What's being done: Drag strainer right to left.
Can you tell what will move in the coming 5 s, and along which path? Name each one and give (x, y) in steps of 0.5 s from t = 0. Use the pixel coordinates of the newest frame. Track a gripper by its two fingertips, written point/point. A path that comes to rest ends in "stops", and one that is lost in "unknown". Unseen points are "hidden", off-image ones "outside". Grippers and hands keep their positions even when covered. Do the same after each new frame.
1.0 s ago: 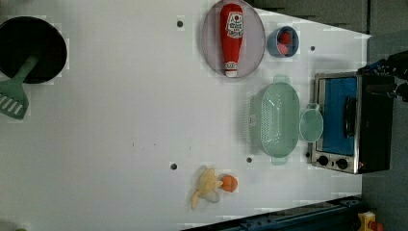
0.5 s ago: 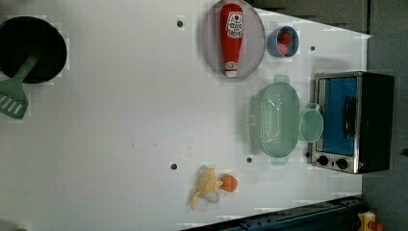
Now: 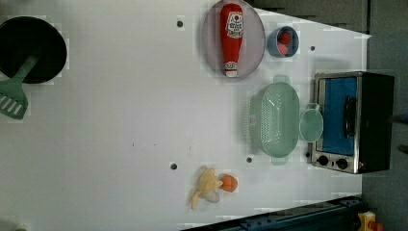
green oval strainer: (276, 120) (276, 120) (276, 120) (276, 120) (274, 119) (266, 118) (248, 118) (228, 119) (210, 120) (194, 121) (178, 123)
black two-finger gripper: (391, 119)/(395, 149) (346, 116)/(349, 146) (302, 112)/(303, 142) (262, 109)/(262, 139) (260, 107)/(260, 136) (251, 107)/(252, 136) (231, 108)/(234, 139) (208, 109)/(211, 141) (188, 110)/(191, 143) (171, 111)/(175, 144) (154, 112)/(158, 146)

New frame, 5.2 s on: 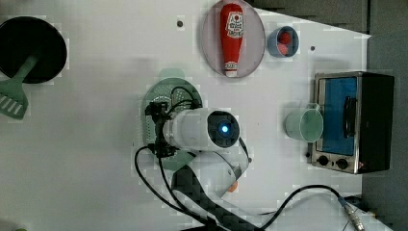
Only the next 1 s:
green oval strainer: (172, 123) (167, 123) (162, 123)
black two-finger gripper: (147, 112)/(152, 146) (148, 116)/(156, 149) (150, 120)/(160, 152)

